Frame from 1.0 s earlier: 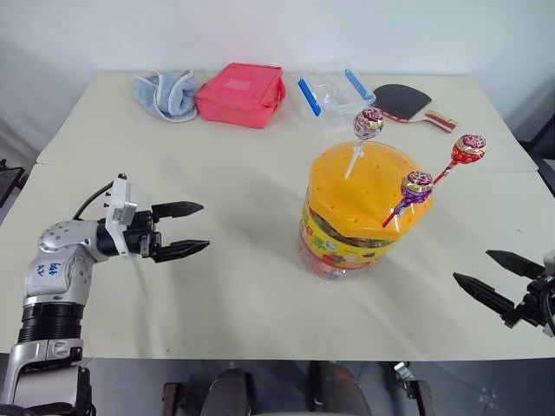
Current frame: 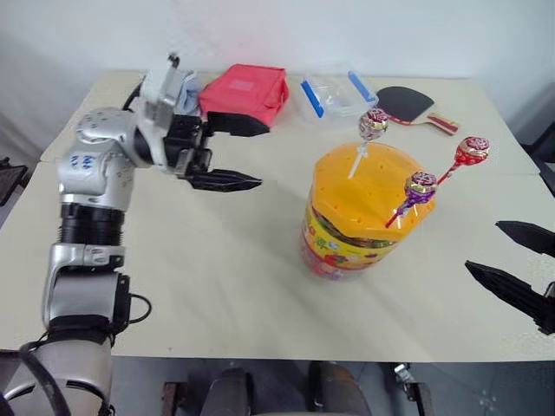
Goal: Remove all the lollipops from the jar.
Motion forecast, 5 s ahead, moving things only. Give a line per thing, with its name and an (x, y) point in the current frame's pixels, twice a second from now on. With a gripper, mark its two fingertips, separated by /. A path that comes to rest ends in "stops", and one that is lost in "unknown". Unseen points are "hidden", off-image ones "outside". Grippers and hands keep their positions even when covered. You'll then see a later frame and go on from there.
white-stick lollipop: (367, 139) (367, 139) (379, 130) (390, 121) (331, 59) (196, 188) (179, 211) stops
left gripper: (270, 130)/(262, 182) (361, 109)/(346, 162) (370, 118)/(365, 150) (379, 127)/(383, 137) (326, 71)/(330, 79) (195, 189)/(197, 192) (191, 205)/(191, 214) (262, 154)/(256, 186) (344, 141)/(325, 195) (413, 172)/(388, 235) (404, 204)/(403, 216)
right gripper: (495, 224)/(465, 263) (491, 224)/(454, 261) (509, 215)/(466, 254) (528, 206)/(479, 248) (521, 202)/(479, 252) (501, 200)/(472, 251) (489, 195)/(462, 244) (496, 194)/(468, 244) (506, 199)/(474, 249) (504, 216)/(468, 270) (507, 216)/(467, 270)

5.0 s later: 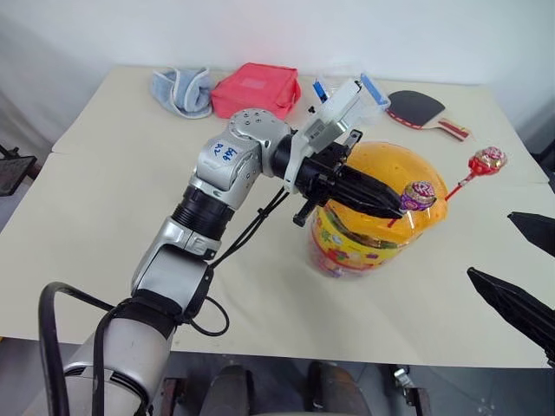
purple lollipop: (415, 201) (437, 94) (346, 142) (254, 190) (215, 216) stops
red lollipop: (466, 159) (466, 159) (466, 159) (466, 159) (466, 159) (468, 163) (478, 157) (501, 144) (532, 192) (492, 251) (477, 256)
left gripper: (404, 204)/(403, 216) (433, 101)/(431, 111) (345, 145)/(344, 153) (257, 189)/(258, 195) (225, 174)/(231, 186) (235, 129)/(241, 160) (237, 143)/(231, 185) (242, 154)/(236, 197) (236, 164)/(231, 204) (231, 182)/(227, 218) (226, 174)/(224, 210)
right gripper: (507, 216)/(467, 270) (514, 204)/(473, 257) (505, 200)/(469, 252) (496, 197)/(464, 248) (501, 195)/(468, 242) (482, 175)/(448, 212) (456, 151)/(434, 176) (469, 136)/(464, 142) (510, 188)/(507, 192) (484, 242)/(476, 247) (502, 223)/(469, 231)

